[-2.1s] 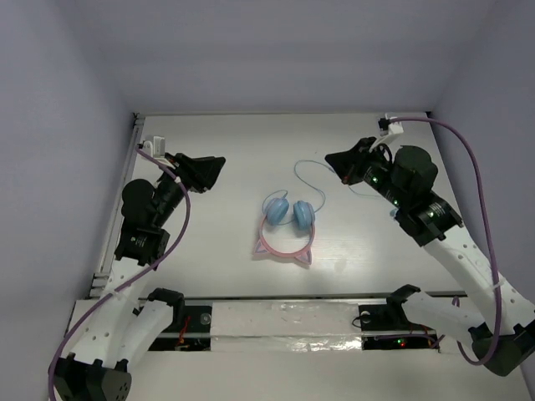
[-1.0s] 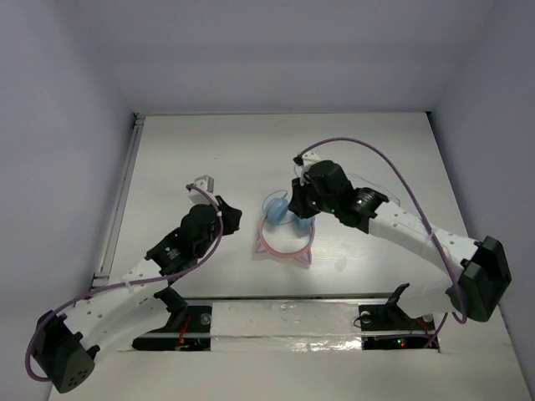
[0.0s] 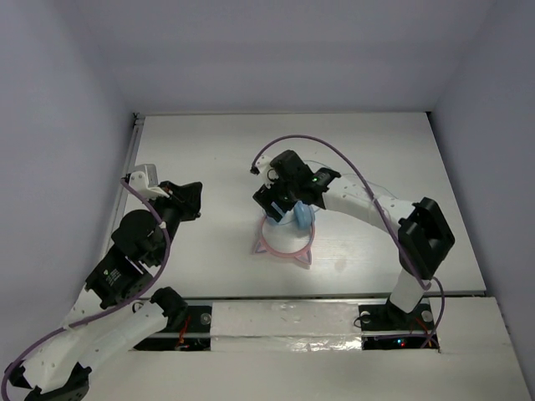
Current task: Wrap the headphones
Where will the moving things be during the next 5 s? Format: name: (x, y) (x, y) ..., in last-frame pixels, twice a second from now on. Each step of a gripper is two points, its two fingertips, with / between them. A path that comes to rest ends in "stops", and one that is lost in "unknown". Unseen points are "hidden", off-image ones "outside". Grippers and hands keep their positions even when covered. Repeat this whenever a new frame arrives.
pink and blue cat-ear headphones: (287, 228) (287, 228) (286, 229) (285, 225) (281, 206) (273, 186) (271, 189) stops
robot's left gripper: (197, 182)/(200, 182) (196, 184)/(200, 184) (196, 184)/(199, 184) (200, 185)/(203, 184) (225, 193)/(232, 192) (232, 205)/(252, 203) (232, 199)/(251, 198) (240, 189)/(253, 189) (241, 189)/(252, 188) (236, 192)/(253, 190) (237, 199)/(247, 198)
robot's right gripper: (267, 215)/(280, 198) (266, 218)/(279, 199) (268, 220)/(280, 201) (269, 217)/(282, 200) (279, 180)/(299, 172) (278, 166)/(294, 164) (280, 170)/(294, 168) (284, 170)/(286, 170) (287, 157)/(299, 156) (293, 148)/(306, 146) (291, 152)/(303, 151)

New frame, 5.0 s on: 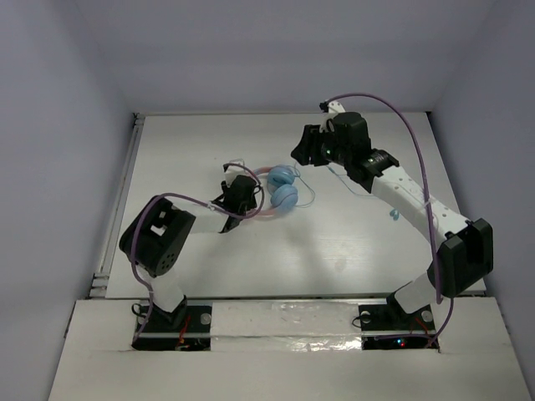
pink and blue cat-ear headphones: (269, 192) (268, 190) (257, 159) (245, 102) (248, 91) (247, 79) (248, 78) (243, 70) (238, 64) (237, 63) (230, 78)
robot's left gripper: (238, 198)/(248, 197) (243, 193)/(246, 193) (224, 145)/(229, 145) (208, 93)/(213, 93) (209, 76)/(214, 77) (205, 61)/(210, 62) (204, 60)/(209, 61) (201, 55)/(205, 55) (193, 49)/(198, 49) (191, 51)/(196, 51) (188, 73)/(192, 72)
robot's right gripper: (291, 154)/(303, 152) (297, 156)/(302, 156) (319, 149)/(319, 149) (290, 173)/(307, 159) (285, 183)/(301, 171) (285, 174)/(301, 165) (283, 180)/(298, 174) (286, 194)/(301, 189) (289, 202)/(303, 199) (295, 211)/(298, 210) (279, 230)/(279, 230)

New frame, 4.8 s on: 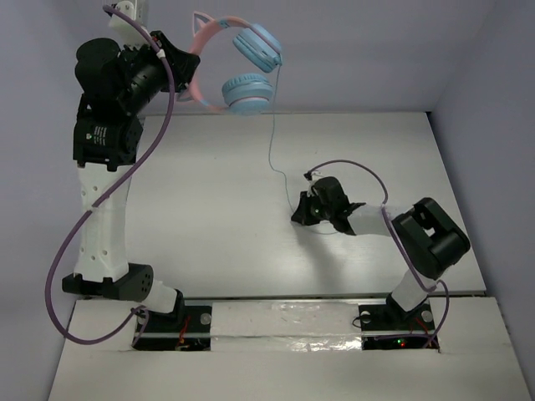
pink and blue cat-ear headphones: (236, 65) (224, 94) (262, 142) (273, 157) (290, 187) (295, 206) (298, 221) (301, 234) (290, 195) (285, 182) (282, 142)
robot's left gripper: (192, 56)/(196, 56) (187, 101)/(191, 99) (226, 141)/(230, 141) (245, 150)/(249, 149) (258, 171)/(262, 172) (263, 188)/(266, 189) (270, 204)/(273, 205) (274, 214)/(277, 216) (263, 178)/(266, 179) (258, 167)/(262, 168) (251, 129)/(255, 130)
robot's right gripper: (291, 219)/(291, 219) (282, 224)/(282, 224) (282, 177)/(282, 177) (290, 157)/(290, 157) (301, 137)/(301, 137) (335, 123)/(335, 123) (354, 96)/(354, 96) (357, 112)/(357, 112) (355, 144)/(355, 144) (320, 152)/(341, 155) (311, 180)/(325, 178)

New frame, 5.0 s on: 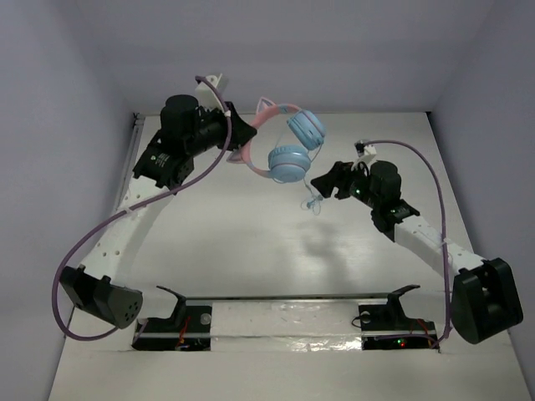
pink and blue cat-ear headphones: (282, 142) (275, 110) (266, 82) (267, 85) (265, 82) (243, 54) (231, 69) (238, 106) (259, 149) (272, 176) (283, 199)
robot's left gripper: (251, 129)/(255, 130) (242, 95)/(246, 95) (231, 67)/(235, 67) (231, 70)/(235, 71) (231, 67)/(235, 67) (206, 49)/(210, 49) (190, 66)/(193, 64) (204, 116)/(207, 114) (230, 156)/(233, 155) (243, 176)/(247, 175) (252, 192)/(256, 192)
robot's right gripper: (311, 180)/(325, 178) (297, 175)/(309, 166) (289, 191)/(298, 181) (272, 203)/(280, 193) (270, 196)/(277, 188) (264, 222)/(264, 222) (254, 248)/(254, 248) (240, 251)/(240, 251) (247, 225)/(247, 225) (262, 189)/(262, 189) (284, 150)/(284, 150)

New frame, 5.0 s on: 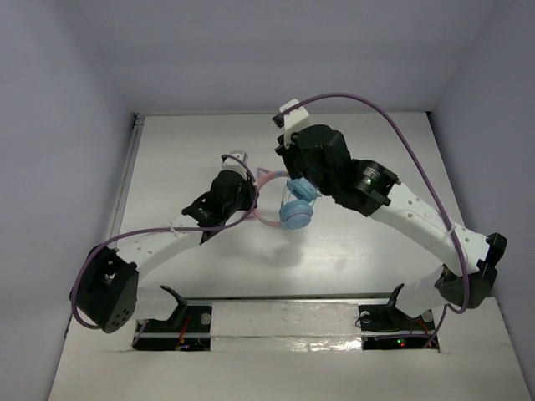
pink and blue cat-ear headphones: (283, 199) (288, 213) (295, 217) (291, 199) (286, 180) (279, 156) (273, 147) (276, 153) (276, 157) (276, 152) (275, 151)
robot's left gripper: (252, 192)/(256, 192) (255, 205)/(259, 205) (271, 200)/(274, 202) (264, 187)/(267, 188) (264, 173)/(266, 174) (254, 138)/(257, 138) (244, 139)/(248, 139) (245, 141)/(249, 142) (246, 144)/(249, 145) (246, 140)/(249, 141) (245, 139)/(249, 139)
robot's right gripper: (284, 150)/(284, 150) (299, 126)/(299, 126) (308, 138)/(308, 138) (325, 144)/(325, 144) (311, 164)/(311, 164) (311, 185)/(322, 181) (303, 187)/(314, 182) (279, 173)/(292, 163) (269, 174)/(279, 163) (275, 183)/(279, 178) (274, 184)/(285, 173)

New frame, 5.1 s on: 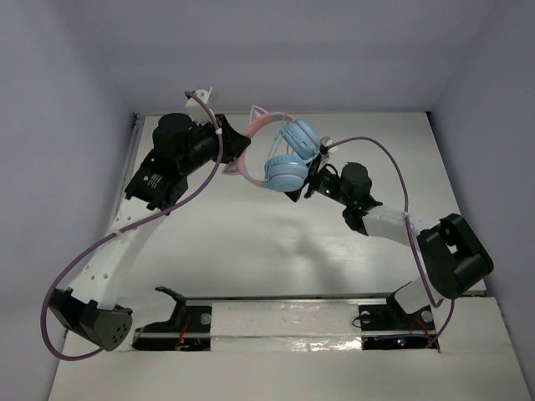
pink and blue cat-ear headphones: (275, 150) (278, 151) (275, 148) (273, 149) (274, 156) (276, 169) (278, 179) (282, 192) (290, 182) stops
robot's left gripper: (245, 139)/(249, 139) (248, 139)/(252, 139) (244, 139)/(248, 139) (240, 149)/(243, 148) (238, 160)/(242, 159) (247, 175)/(251, 174) (249, 184)/(252, 183) (254, 193)/(257, 192) (259, 181)/(262, 181) (266, 178)/(269, 178) (258, 178)/(276, 178)
robot's right gripper: (275, 182)/(286, 171) (276, 174)/(279, 172) (272, 185)/(274, 183) (268, 204)/(269, 203) (263, 205)/(264, 204) (258, 191)/(259, 191) (262, 175)/(267, 182) (265, 169)/(272, 178) (312, 144)/(312, 144) (356, 165)/(356, 165) (354, 175)/(368, 180)

